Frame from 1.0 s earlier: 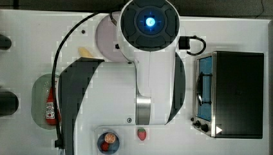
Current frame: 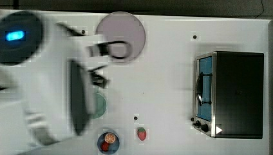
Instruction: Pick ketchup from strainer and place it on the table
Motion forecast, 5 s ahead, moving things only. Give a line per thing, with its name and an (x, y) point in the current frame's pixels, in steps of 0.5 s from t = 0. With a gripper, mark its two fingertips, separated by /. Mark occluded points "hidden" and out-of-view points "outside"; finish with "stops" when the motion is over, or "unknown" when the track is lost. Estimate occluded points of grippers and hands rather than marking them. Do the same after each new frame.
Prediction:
red ketchup bottle: hidden (54, 103) (54, 103) (54, 103) (54, 103) (54, 103) (54, 102) (38, 90) (52, 69) (88, 49) hidden
gripper: (98, 81)/(72, 68) (38, 107)/(11, 107) (37, 113)/(14, 114) (57, 115)/(37, 115) (62, 111)/(43, 109) (63, 110)/(47, 108) (61, 110)/(47, 109) (43, 102)/(26, 100) (52, 82)/(34, 78) (121, 59)/(106, 52) (177, 71)/(163, 64)

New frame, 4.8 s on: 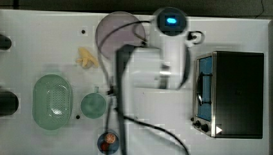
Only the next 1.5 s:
gripper: (162, 63)/(148, 56) (176, 85)/(164, 78) (153, 89)/(140, 84) (152, 87)/(134, 81)

